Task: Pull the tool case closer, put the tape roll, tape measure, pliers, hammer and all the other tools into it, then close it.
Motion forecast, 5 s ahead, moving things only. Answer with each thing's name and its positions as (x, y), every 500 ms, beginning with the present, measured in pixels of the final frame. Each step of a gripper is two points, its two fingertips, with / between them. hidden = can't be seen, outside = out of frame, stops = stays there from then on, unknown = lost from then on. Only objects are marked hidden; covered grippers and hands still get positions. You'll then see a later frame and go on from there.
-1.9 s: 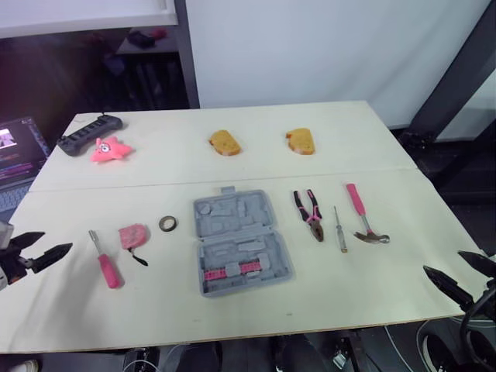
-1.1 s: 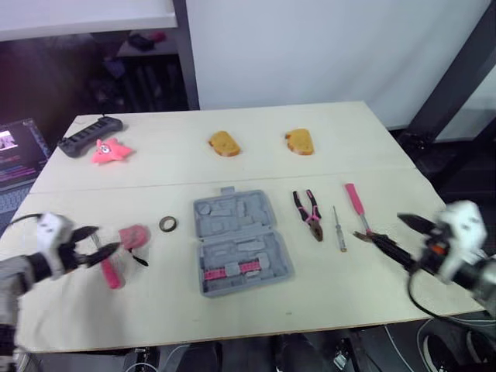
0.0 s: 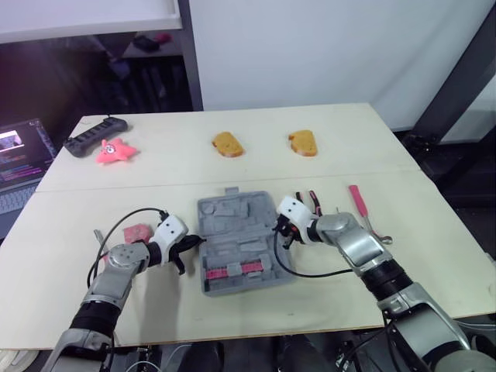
grey tool case: (243, 243) (236, 258) (237, 280) (238, 295) (241, 297) (246, 300) (247, 300) (249, 300) (251, 300) (250, 299) (247, 298)
left gripper: (202, 238)/(206, 240) (195, 253)/(198, 255) (193, 276)/(196, 277) (193, 290)/(196, 290) (195, 292)/(198, 293) (201, 297)/(205, 298) (203, 296)/(206, 297) (204, 294)/(208, 296) (206, 293)/(210, 295) (184, 295)/(187, 297) (104, 292)/(111, 298)
right gripper: (274, 226)/(273, 229) (271, 246)/(270, 250) (275, 266)/(274, 269) (281, 278)/(279, 281) (286, 277)/(284, 281) (281, 281)/(280, 284) (283, 281)/(282, 284) (285, 280)/(283, 283) (287, 280)/(286, 283) (314, 278)/(312, 281) (384, 278)/(378, 286)

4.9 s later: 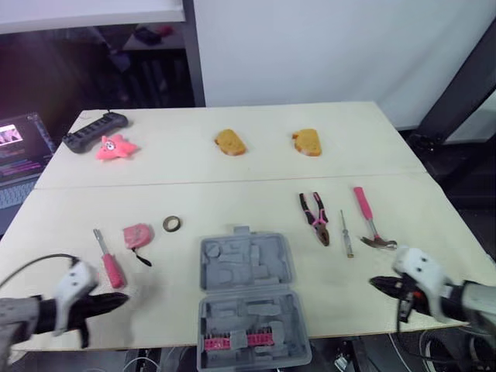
black tape roll: (168, 224) (168, 224) (168, 224) (168, 224) (168, 224) (168, 224) (170, 224) (181, 216) (199, 236) (206, 245) (207, 247)
left gripper: (126, 295)/(129, 298) (16, 280)/(43, 298) (75, 254)/(98, 273) (131, 230)/(147, 250) (164, 215)/(167, 242) (169, 222)/(170, 244) (172, 226)/(173, 231) (181, 219)/(183, 224) (198, 238)/(199, 244) (204, 247)/(205, 255) (211, 245)/(205, 260)
right gripper: (371, 279)/(368, 281) (436, 276)/(415, 306) (364, 247)/(346, 281) (300, 225)/(285, 264) (274, 230)/(264, 273) (276, 227)/(264, 268) (277, 226)/(265, 266) (274, 224)/(262, 263) (275, 223)/(261, 261) stops

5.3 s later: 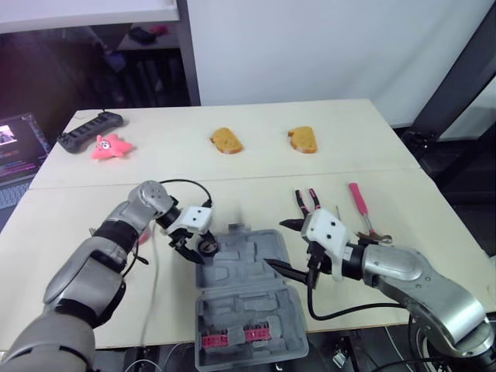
left gripper: (215, 243)/(205, 263) (211, 231)/(205, 250) (218, 245)/(217, 250) (214, 244)/(212, 250) (215, 238)/(213, 246) (218, 236)/(216, 253) (219, 237)/(218, 254) (201, 218)/(202, 234) (91, 233)/(108, 251) (39, 253)/(64, 272) (97, 257)/(125, 265)
right gripper: (279, 223)/(263, 259) (280, 224)/(263, 260) (279, 222)/(262, 256) (280, 222)/(262, 256) (280, 222)/(262, 256) (281, 222)/(263, 255) (282, 220)/(264, 253) (312, 215)/(292, 246) (384, 236)/(359, 263) (409, 237)/(383, 263) (341, 216)/(323, 250)

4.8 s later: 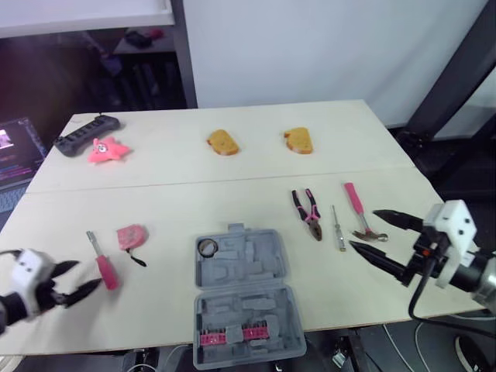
pink tape measure: (133, 236) (133, 236) (135, 236) (140, 234) (139, 240) (140, 259) (140, 291) (138, 301) stops
left gripper: (80, 261)/(102, 279) (117, 252)/(149, 249) (126, 245)/(156, 242) (132, 247)/(158, 245) (136, 255)/(148, 254) (138, 276)/(143, 276) (137, 311)/(141, 312) (125, 321)/(134, 327) (103, 312)/(124, 338) (89, 297)/(90, 337) (141, 274)/(134, 313)
right gripper: (372, 212)/(349, 241) (306, 221)/(295, 260) (293, 224)/(283, 265) (295, 222)/(283, 261) (298, 225)/(285, 263) (301, 229)/(289, 267) (306, 233)/(294, 270) (305, 234)/(292, 272) (302, 236)/(291, 276) stops

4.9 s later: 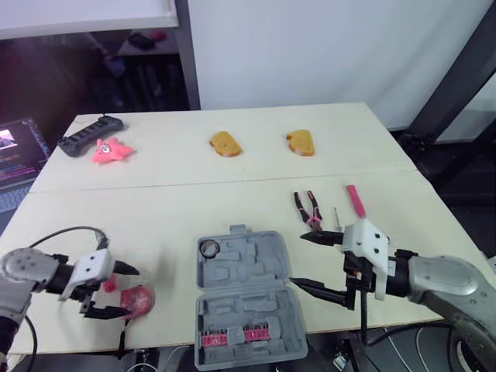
pink tape measure: (138, 301) (137, 301) (135, 301) (134, 299) (150, 263) (181, 246) (239, 250) (240, 245) (243, 239) (247, 235) (257, 236)
left gripper: (140, 274)/(133, 312) (144, 278)/(137, 317) (147, 283)/(142, 322) (145, 284)/(141, 319) (160, 249)/(159, 283) (192, 232)/(187, 267) (250, 236)/(243, 272) (251, 231)/(245, 266) (256, 226)/(250, 260) (260, 221)/(254, 256) (250, 216)/(245, 252)
right gripper: (300, 236)/(288, 278) (300, 235)/(287, 276) (301, 234)/(285, 275) (301, 234)/(286, 274) (301, 233)/(287, 273) (298, 230)/(284, 267) (243, 243)/(243, 248) (249, 239)/(249, 243) (252, 238)/(253, 241) (250, 235)/(251, 238) (257, 235)/(259, 239)

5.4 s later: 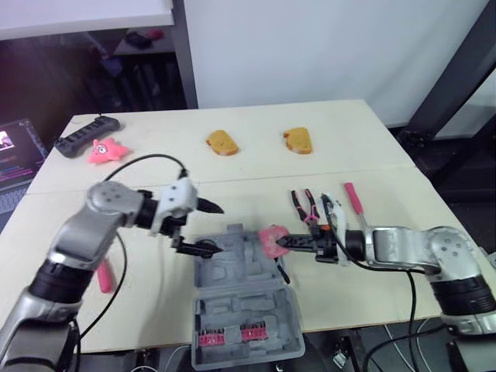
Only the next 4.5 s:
pink tape measure: (274, 241) (308, 271) (317, 281) (317, 283) (318, 283) (318, 283) (317, 283) (308, 269) (279, 239) (269, 242)
left gripper: (225, 212)/(224, 250) (178, 250)/(173, 292) (182, 248)/(177, 292) (184, 250)/(179, 295) (185, 251)/(180, 295) (185, 253)/(182, 297) (184, 255)/(182, 298) (184, 252)/(182, 295) (184, 246)/(183, 287) (184, 246)/(184, 286)
right gripper: (276, 241)/(279, 244) (309, 271)/(313, 274) (315, 280)/(319, 283) (311, 280)/(314, 283) (320, 269)/(325, 288) (321, 267)/(328, 307) (316, 266)/(322, 301) (307, 255)/(311, 286) (280, 225)/(283, 255) (268, 229)/(273, 255)

